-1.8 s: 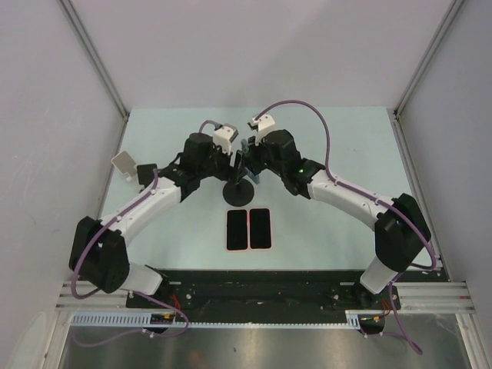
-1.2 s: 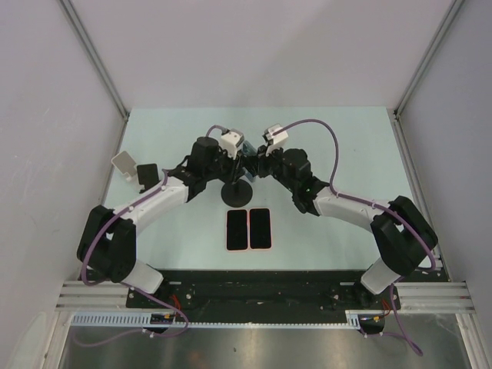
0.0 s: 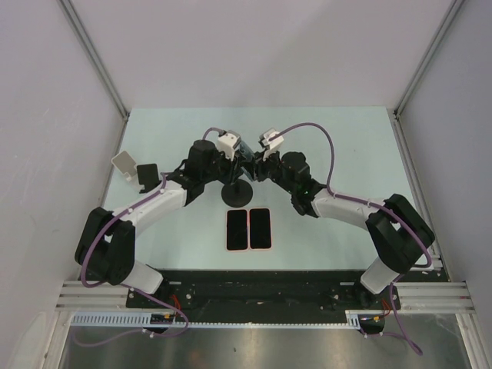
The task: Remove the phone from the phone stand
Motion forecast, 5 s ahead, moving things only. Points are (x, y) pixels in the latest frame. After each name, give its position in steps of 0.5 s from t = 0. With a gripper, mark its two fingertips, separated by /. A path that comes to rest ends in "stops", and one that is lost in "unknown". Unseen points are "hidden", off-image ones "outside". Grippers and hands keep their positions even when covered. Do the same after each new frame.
robot's left gripper: (237, 168)/(243, 171) (236, 168)/(242, 171) (235, 167)/(241, 171) (235, 167)/(241, 170) (233, 168)/(239, 170) (233, 168)/(239, 170) (227, 165)/(241, 171) (228, 160)/(243, 171) (232, 160)/(243, 169) (234, 161)/(240, 166) (238, 158)/(243, 162)

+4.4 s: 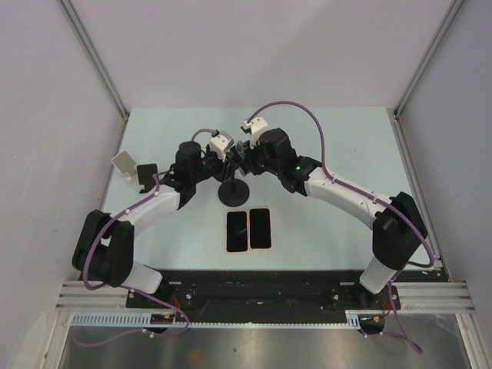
phone in clear blue case: (242, 158) (245, 155) (247, 153) (248, 153) (248, 155) (248, 157) (250, 159) (254, 160) (254, 158) (256, 153) (256, 150)
robot's left gripper: (234, 161)/(240, 166) (238, 158)/(243, 162) (241, 157)/(246, 161) (240, 157)/(245, 161) (237, 158)/(250, 168) (239, 161)/(244, 166) (240, 162)/(245, 166) (242, 163)/(247, 166) stops
robot's right gripper: (245, 161)/(247, 160) (240, 155)/(248, 151) (242, 146)/(247, 143) (244, 143)/(245, 143) (241, 146)/(243, 145) (240, 148)/(242, 147) (243, 149)/(245, 148) (248, 151)/(250, 150) (256, 151)/(258, 151) (260, 147)/(262, 147) (258, 146)/(260, 146)

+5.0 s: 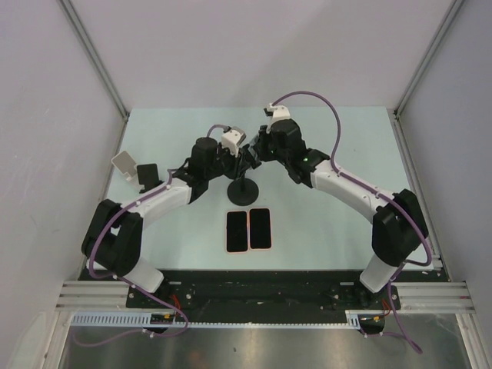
phone in clear blue case: (256, 150) (273, 150) (290, 150) (306, 155) (312, 167) (313, 176) (308, 182) (301, 186) (298, 190) (294, 193) (291, 196)
black round-base phone stand: (244, 178) (221, 169) (199, 159) (179, 150) (163, 150) (156, 149) stops
robot's left gripper: (244, 161)/(249, 165) (241, 160)/(247, 164) (227, 155)/(233, 157) (171, 134)/(178, 134) (145, 136)/(155, 134) (138, 118)/(164, 114) (219, 136)/(246, 149) (279, 188)/(297, 215) (287, 193)/(301, 209) (290, 196)/(290, 196) (285, 206)/(286, 206)
robot's right gripper: (257, 146)/(259, 146) (256, 129)/(257, 129) (281, 131)/(283, 130) (309, 154)/(311, 153) (316, 167)/(318, 166) (315, 171)/(318, 171) (312, 177)/(314, 178) (307, 180)/(309, 181) (300, 183)/(302, 184) (300, 185)/(302, 186) (294, 166)/(315, 172)

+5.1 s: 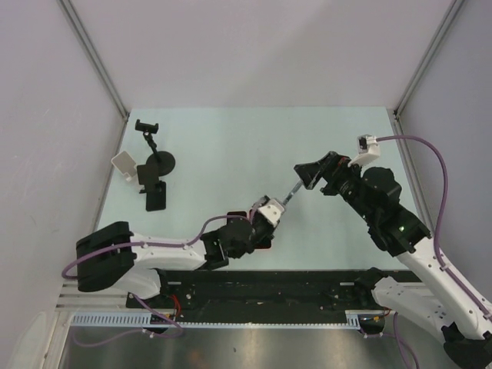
phone in clear blue case: (291, 196) (284, 202) (283, 206) (283, 207) (285, 207) (293, 213) (290, 227) (284, 227) stops
robot's left gripper: (285, 206)/(285, 206) (286, 211)/(286, 212) (284, 213)/(284, 213) (283, 213)/(283, 213) (280, 212)/(284, 214) (247, 194)/(263, 201) (191, 178)/(215, 180) (156, 190)/(185, 191) stops
robot's right gripper: (297, 166)/(319, 169) (281, 187)/(303, 178) (275, 192)/(301, 186) (271, 196)/(296, 192) (271, 198)/(293, 194) (285, 202)/(308, 200) (279, 222)/(299, 218) (272, 220)/(293, 217) (272, 218)/(293, 216) stops

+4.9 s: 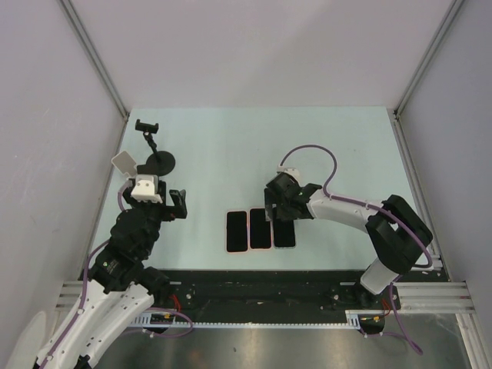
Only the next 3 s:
robot's left gripper: (153, 188)/(184, 190) (153, 188)/(183, 190) (149, 189)/(179, 189) (117, 197)/(146, 188) (93, 201)/(120, 187) (102, 202)/(129, 188) (100, 202)/(128, 187)
robot's right gripper: (271, 216)/(296, 215) (275, 217)/(300, 218) (270, 221)/(294, 222) (317, 176)/(343, 181) (398, 175)/(430, 187) (393, 181)/(425, 194) (395, 180)/(427, 193)

